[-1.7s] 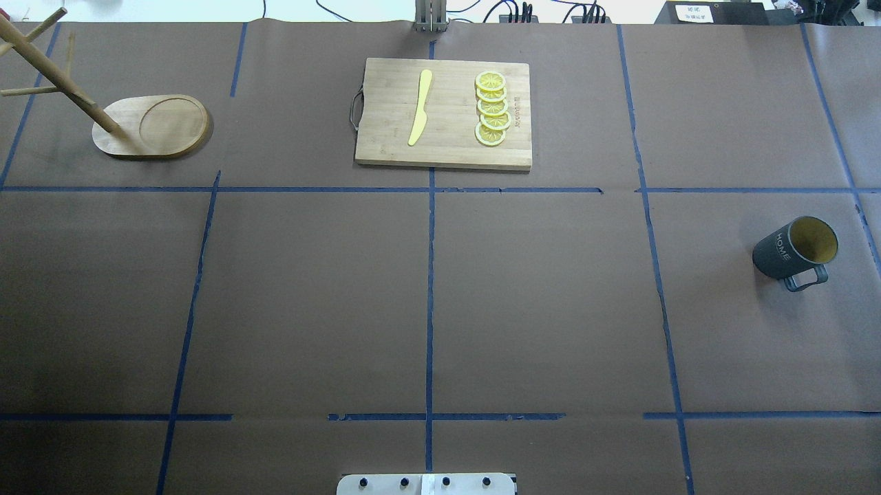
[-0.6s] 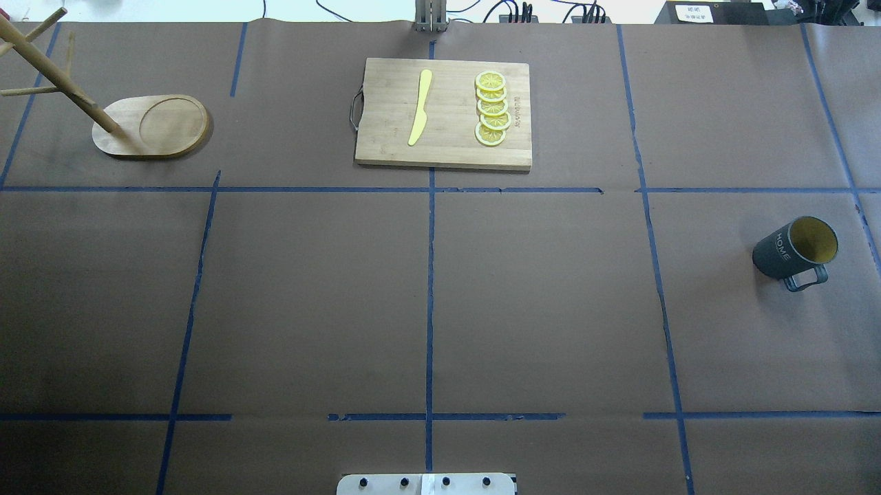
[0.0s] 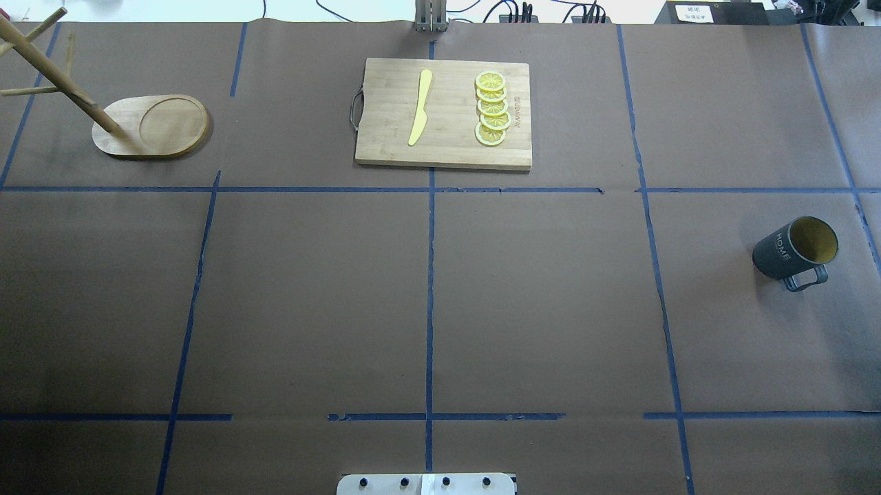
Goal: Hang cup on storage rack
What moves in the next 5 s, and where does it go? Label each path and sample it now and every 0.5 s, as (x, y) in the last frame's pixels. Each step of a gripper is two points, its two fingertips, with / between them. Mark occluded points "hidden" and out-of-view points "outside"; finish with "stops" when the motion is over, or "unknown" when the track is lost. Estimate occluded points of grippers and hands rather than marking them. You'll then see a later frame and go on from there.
dark teal cup: (796, 252) (796, 252) (796, 252) (796, 252) (796, 252) (796, 252) (796, 252) (782, 246) (726, 225) (670, 204) (593, 215)
robot's right gripper: outside (850, 195)/outside (832, 230)/(867, 198) (832, 236)/(868, 206) (825, 233)/(861, 204) (817, 234)/(851, 207) (805, 252)/(837, 226) (803, 248)/(818, 238) (795, 226)/(797, 225) (723, 204)/(725, 205) (580, 222)/(582, 223)

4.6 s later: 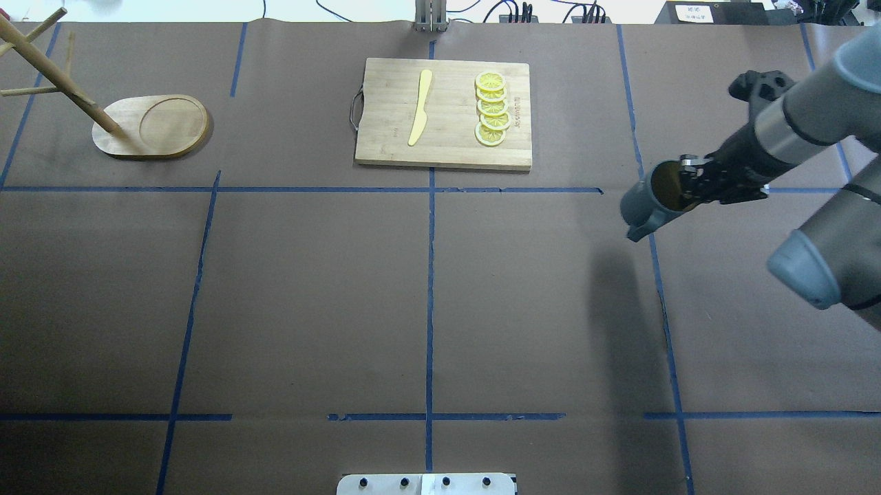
dark teal cup: (654, 198) (570, 221) (485, 245) (417, 264) stops
robot's left gripper: outside outside outside outside outside outside outside outside outside outside (78, 142)/(102, 184)
robot's right gripper: (684, 205)/(687, 205) (549, 233)/(552, 234) (463, 260)/(465, 261) (432, 266)/(441, 271) (432, 220)/(479, 240) (554, 147)/(612, 156) (754, 98)/(810, 92) outside outside outside outside

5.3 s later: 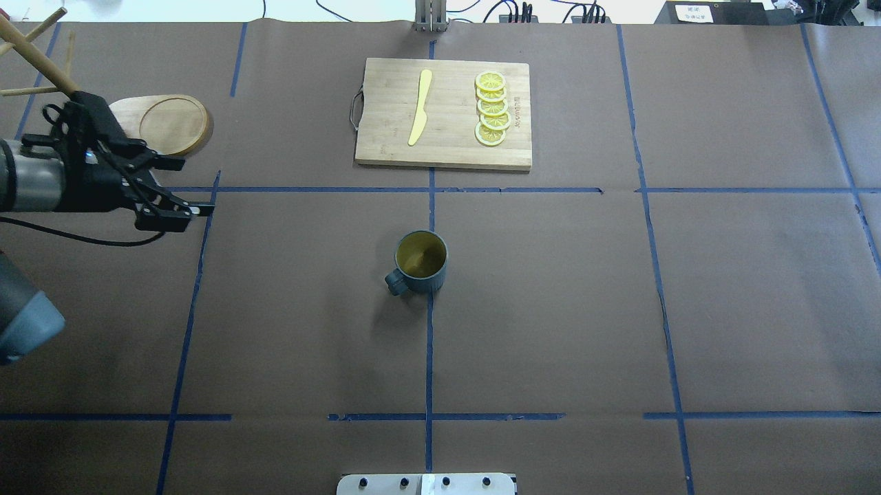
dark teal cup: (418, 263) (418, 263) (418, 263) (418, 263) (418, 263) (419, 261) (420, 249) (390, 190) (361, 130) (310, 64) (253, 3)
robot's left gripper: (188, 170)/(214, 211) (307, 245)/(337, 287) (365, 270)/(395, 312) (370, 267)/(400, 309) (380, 267)/(407, 305) (395, 278)/(405, 291) (400, 271)/(407, 280) (396, 241)/(404, 246) (365, 174)/(374, 174) (314, 90)/(317, 81) (242, 1)/outside

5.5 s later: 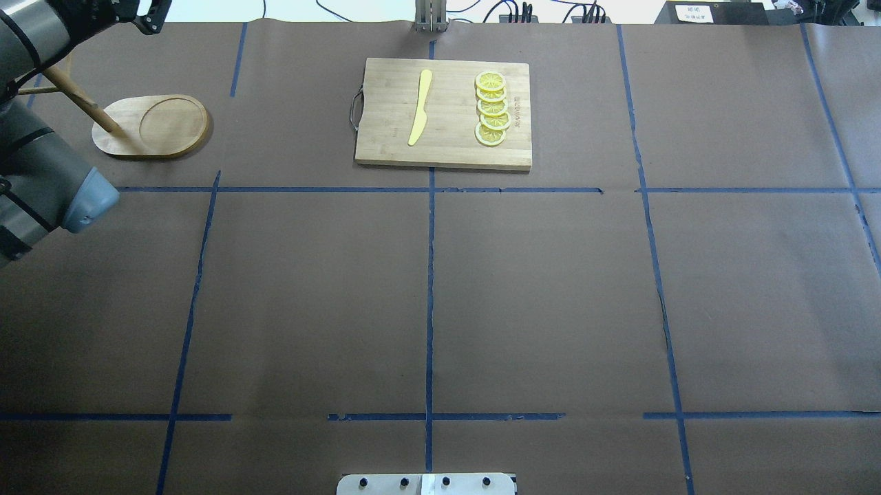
dark teal cup: hidden hidden hidden (85, 14) (74, 25) (68, 34) stops
robot's left gripper: outside outside outside (79, 12)/outside (68, 30)/(56, 17) (63, 44)/(51, 31) (66, 49)/(53, 35) (73, 64)/(26, 16) (22, 90)/outside outside (19, 143)/(3, 107)

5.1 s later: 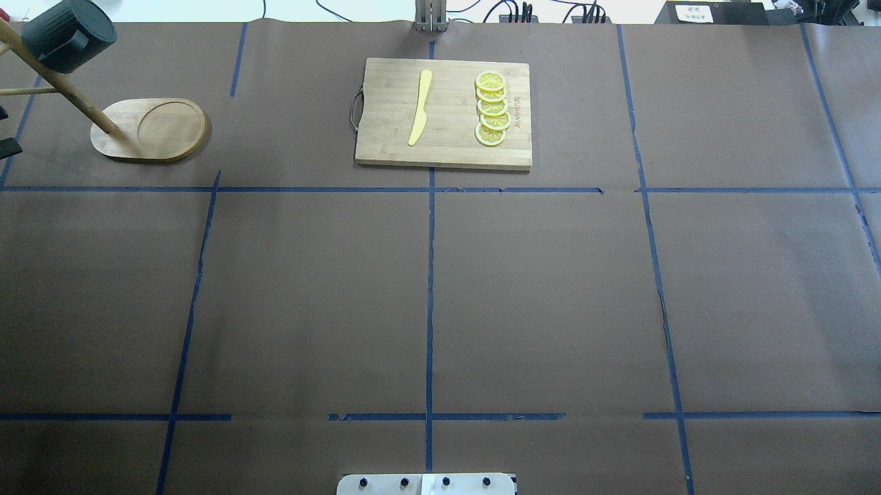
robot's left gripper: (19, 144)/(10, 113) outside/(27, 136) outside outside outside outside outside outside outside outside outside

